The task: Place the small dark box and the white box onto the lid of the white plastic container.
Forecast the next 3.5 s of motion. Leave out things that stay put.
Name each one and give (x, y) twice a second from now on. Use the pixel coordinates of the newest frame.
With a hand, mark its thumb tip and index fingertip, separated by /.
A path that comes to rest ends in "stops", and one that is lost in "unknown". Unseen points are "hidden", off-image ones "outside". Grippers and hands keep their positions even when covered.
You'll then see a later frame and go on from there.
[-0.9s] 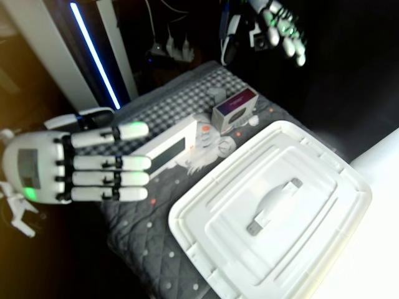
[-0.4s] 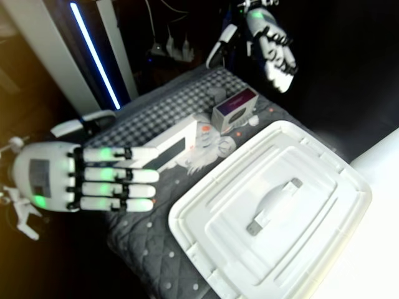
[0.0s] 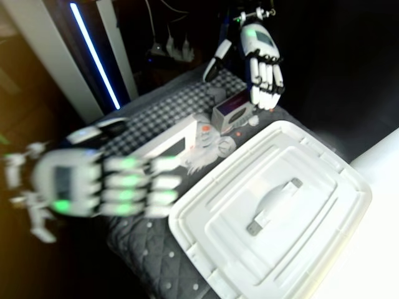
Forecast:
small dark box: (235, 110) (235, 110) (228, 103) (252, 116) (277, 128) (287, 142) (286, 157) (286, 166)
long white box: (162, 151) (162, 149) (160, 145) (184, 153) (208, 161) (220, 177) (224, 199) (226, 212)
left robot hand: (127, 123)/(180, 163) (141, 128)/(193, 161) (136, 146)/(171, 158) (155, 154)/(195, 171) (173, 162)/(219, 184) (190, 166)/(248, 187) (205, 165)/(281, 185) (214, 165)/(300, 184)
right robot hand: (206, 80)/(255, 103) (206, 92)/(248, 120) (218, 93)/(231, 113) (241, 105)/(264, 123) (265, 118)/(297, 133) (272, 126)/(317, 147) (268, 132)/(328, 162) (265, 136)/(335, 172)

